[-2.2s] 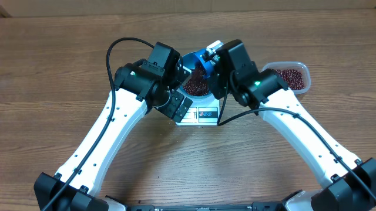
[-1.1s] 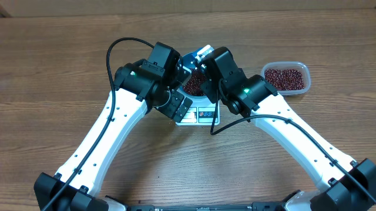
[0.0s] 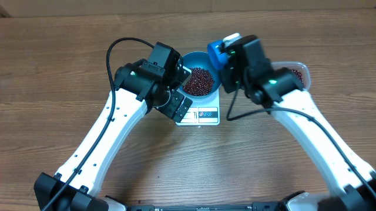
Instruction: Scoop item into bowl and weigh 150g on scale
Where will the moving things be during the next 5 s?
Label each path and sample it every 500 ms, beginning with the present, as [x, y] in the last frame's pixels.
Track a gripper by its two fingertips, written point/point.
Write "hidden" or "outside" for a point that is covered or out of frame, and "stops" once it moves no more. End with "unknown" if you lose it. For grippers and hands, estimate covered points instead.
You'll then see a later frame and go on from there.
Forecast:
blue plastic scoop: [222, 57] [292, 45] [299, 58] [298, 74] [299, 78] [297, 80] [291, 80] [285, 80] [281, 80] stops
robot's right gripper: [227, 70]/[227, 70] [290, 63]/[290, 63] [299, 69]/[299, 69] [300, 75]/[300, 75] [299, 77]/[299, 77] [295, 79]/[295, 79] [282, 81]/[282, 81] [283, 83]/[283, 83] [271, 87]/[271, 87] stops

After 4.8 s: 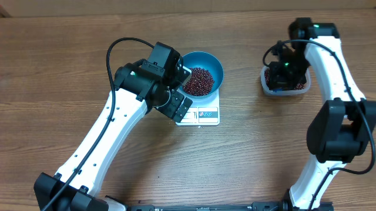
blue plastic scoop: [278, 80] [281, 80] [283, 80] [285, 81] [287, 81] [288, 81] [288, 80] [293, 79] [300, 77] [297, 71] [270, 64]
robot's right gripper: [271, 89]/[272, 89] [273, 87]/[273, 87] [277, 84]/[277, 84] [275, 87]/[275, 87] [283, 87]/[283, 87] [288, 88]/[288, 88] [293, 88]/[294, 88] [300, 88]/[300, 88] [310, 86]/[310, 86] [311, 81]/[311, 81] [269, 75]/[269, 75]

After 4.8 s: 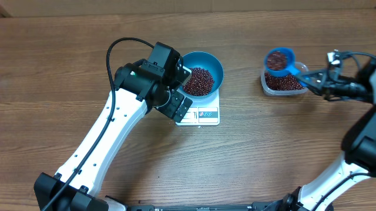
blue plastic scoop: [288, 66] [243, 61] [218, 62] [212, 65] stops
robot's right gripper: [296, 77]/[296, 77] [249, 73]/[249, 73] [230, 71]/[230, 71] [225, 68]/[225, 68] [229, 61]/[229, 61] [224, 66]/[224, 66] [224, 61]/[224, 61] [220, 64]/[220, 64] stops

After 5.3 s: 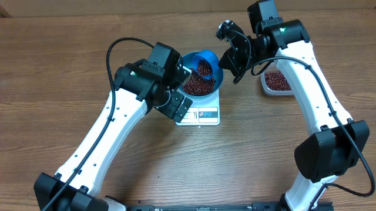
blue plastic scoop: [212, 64] [212, 64] [213, 65] [213, 66] [213, 66] [227, 57] [242, 49] [285, 46] [315, 60] [308, 66] [301, 70]
robot's right gripper: [222, 64]/[222, 64] [222, 64]/[222, 64] [222, 65]/[222, 65] [222, 66]/[222, 66] [222, 66]/[222, 66] [221, 69]/[221, 69] [251, 53]/[251, 53] [312, 52]/[313, 52] [331, 65]/[331, 65] [313, 68]/[313, 68] [303, 69]/[303, 69]

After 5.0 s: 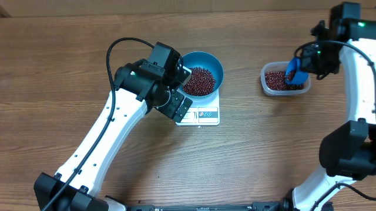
blue plastic scoop: [301, 70] [294, 72] [294, 70] [282, 83] [269, 95] [259, 107] [264, 120] [267, 124] stops
robot's right gripper: [303, 69]/[303, 69] [294, 68]/[294, 68] [291, 68]/[291, 68] [288, 70]/[288, 70] [278, 82]/[278, 82] [268, 111]/[268, 111] [271, 121]/[281, 127] [273, 120]/[296, 134] [292, 94]/[318, 111] [252, 94]/[282, 91] [250, 95]/[281, 91]

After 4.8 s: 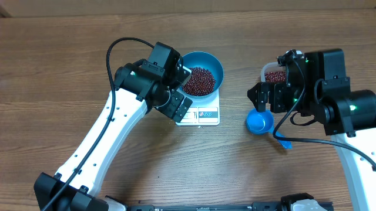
robot's left gripper: [158, 95]/[184, 111] [158, 95]/[184, 111] [153, 89]/[182, 107] [130, 107]/[165, 126] [133, 130]/[163, 144] [137, 124]/[165, 135] stops
robot's right gripper: [250, 94]/[281, 91] [250, 95]/[281, 91] [250, 95]/[281, 91] [250, 94]/[281, 91] [250, 95]/[281, 91] [250, 95]/[281, 91] [250, 95]/[281, 91] [250, 95]/[281, 91] [251, 95]/[282, 92] [253, 108]/[283, 100] [249, 124]/[277, 113]

